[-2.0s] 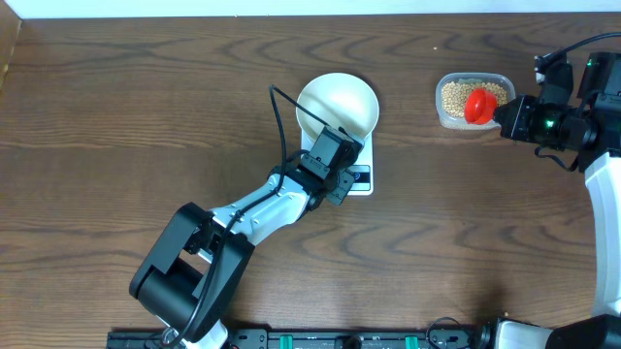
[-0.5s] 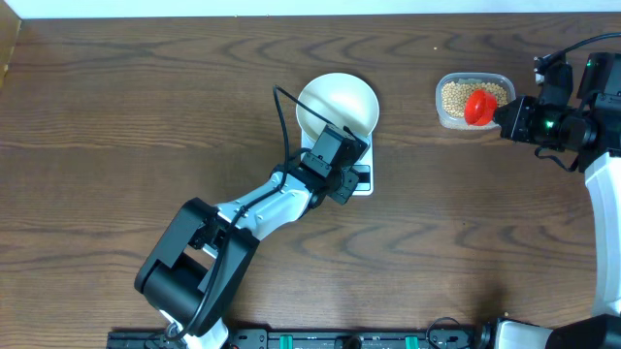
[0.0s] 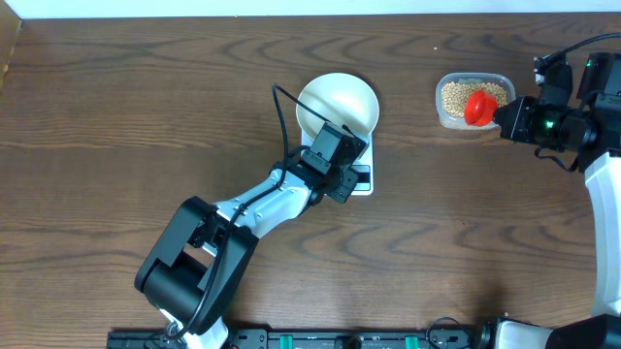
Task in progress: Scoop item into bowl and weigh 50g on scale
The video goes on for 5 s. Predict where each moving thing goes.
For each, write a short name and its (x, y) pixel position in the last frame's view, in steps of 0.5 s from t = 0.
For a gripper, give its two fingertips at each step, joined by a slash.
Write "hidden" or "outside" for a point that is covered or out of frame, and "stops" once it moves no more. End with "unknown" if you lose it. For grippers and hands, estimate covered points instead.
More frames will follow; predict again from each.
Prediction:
red measuring scoop: (483, 109) (483, 108) (483, 108) (486, 102) (493, 88) (503, 82) (502, 92) (499, 103) (498, 105) (496, 111) (527, 98)
robot's left gripper: (343, 174)/(345, 175) (341, 171)/(342, 172) (337, 135)/(339, 136) (331, 134)/(333, 135) (314, 145)/(316, 146) (306, 150)/(308, 151) (312, 165)/(313, 166) (304, 178)/(310, 181) (278, 165)/(322, 186) stops
robot's right gripper: (496, 114)/(496, 114) (496, 114)/(496, 114) (496, 113)/(496, 113) (498, 108)/(498, 108) (504, 96)/(504, 96) (513, 89)/(513, 89) (512, 97)/(512, 97) (508, 110)/(508, 110) (508, 110)/(508, 110) (507, 116)/(507, 116) (535, 97)/(535, 97)

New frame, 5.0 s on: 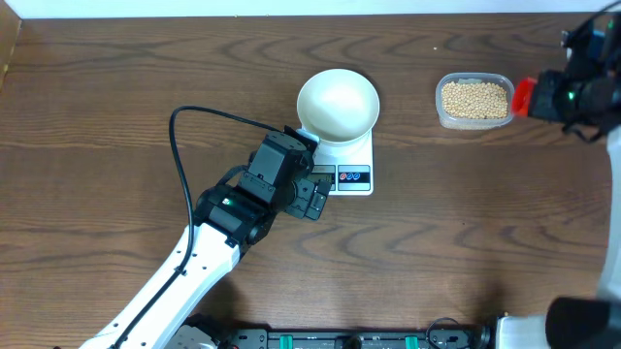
red measuring scoop: (527, 98) (514, 97) (501, 97) (493, 98) (486, 100) (480, 101) (483, 102) (483, 103) (481, 103) (486, 99) (488, 91)
robot's right gripper: (535, 97)/(535, 97) (511, 81)/(511, 81) (502, 89)/(502, 89) (489, 96)/(489, 96) (490, 101)/(490, 101) (476, 110)/(476, 110) (494, 111)/(494, 111) (494, 112)/(494, 112) (490, 113)/(490, 113) (503, 110)/(503, 110) (508, 106)/(508, 106)

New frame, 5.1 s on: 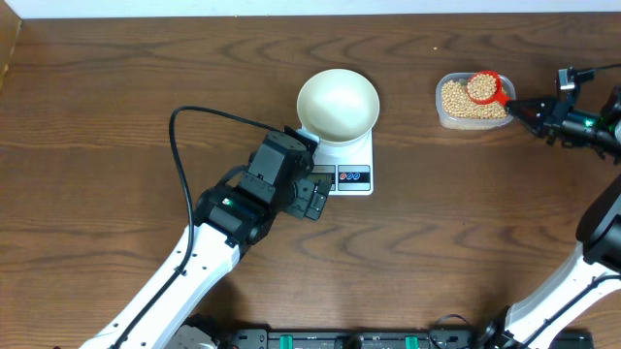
red measuring scoop: (488, 89) (448, 86) (403, 81) (375, 83) (362, 90) (348, 98) (350, 97) (349, 95) stops
robot's right gripper: (507, 105)/(507, 105) (474, 98)/(474, 98) (426, 87)/(426, 87) (377, 104)/(377, 104) (359, 108)/(359, 108) (362, 103)/(362, 103) (362, 101)/(362, 101) stops

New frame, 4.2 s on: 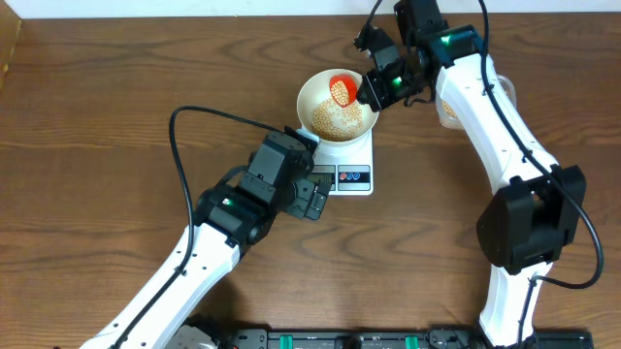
red measuring scoop: (346, 91) (346, 92) (346, 93) (350, 91) (364, 85) (358, 89) (352, 96) (347, 97) (349, 93) (357, 88) hidden
robot's right gripper: (359, 97)/(359, 97) (362, 97)/(362, 97) (359, 98)/(359, 98) (358, 100)/(358, 100) (383, 91)/(383, 91) (378, 93)/(378, 93) (363, 105)/(363, 105) (359, 106)/(359, 106) (364, 99)/(364, 99) (381, 88)/(381, 88) (360, 97)/(360, 97)

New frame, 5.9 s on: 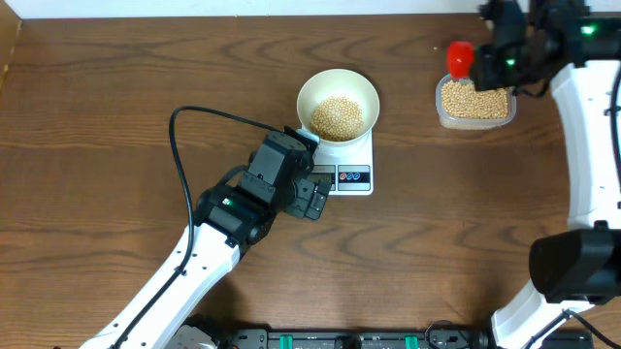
red measuring scoop: (464, 61) (484, 101) (475, 102) (477, 94) (479, 86) (432, 76) (389, 80) (357, 94) (356, 94) stops
robot's right gripper: (473, 74)/(473, 74) (488, 102)/(488, 102) (475, 105)/(475, 105) (489, 103)/(489, 103) (502, 96)/(502, 96) (459, 84)/(459, 84) (397, 83)/(397, 83) (374, 97)/(374, 97) (374, 94)/(374, 94) (371, 95)/(371, 95) (365, 97)/(365, 97)

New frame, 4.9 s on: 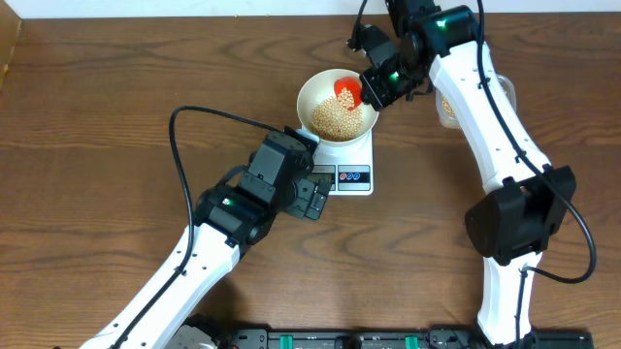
red measuring scoop: (350, 93) (355, 88) (357, 85) (358, 83) (355, 89) (357, 89) (367, 79) (357, 89) (353, 95) (361, 82) (363, 82)
robot's right gripper: (364, 98)/(364, 98) (371, 91)/(371, 91) (375, 86)/(375, 86) (375, 86)/(375, 86) (363, 98)/(363, 98) (364, 95)/(364, 95) (387, 83)/(387, 83) (369, 95)/(369, 95) (365, 100)/(365, 100) (379, 85)/(379, 85) (384, 84)/(384, 84)

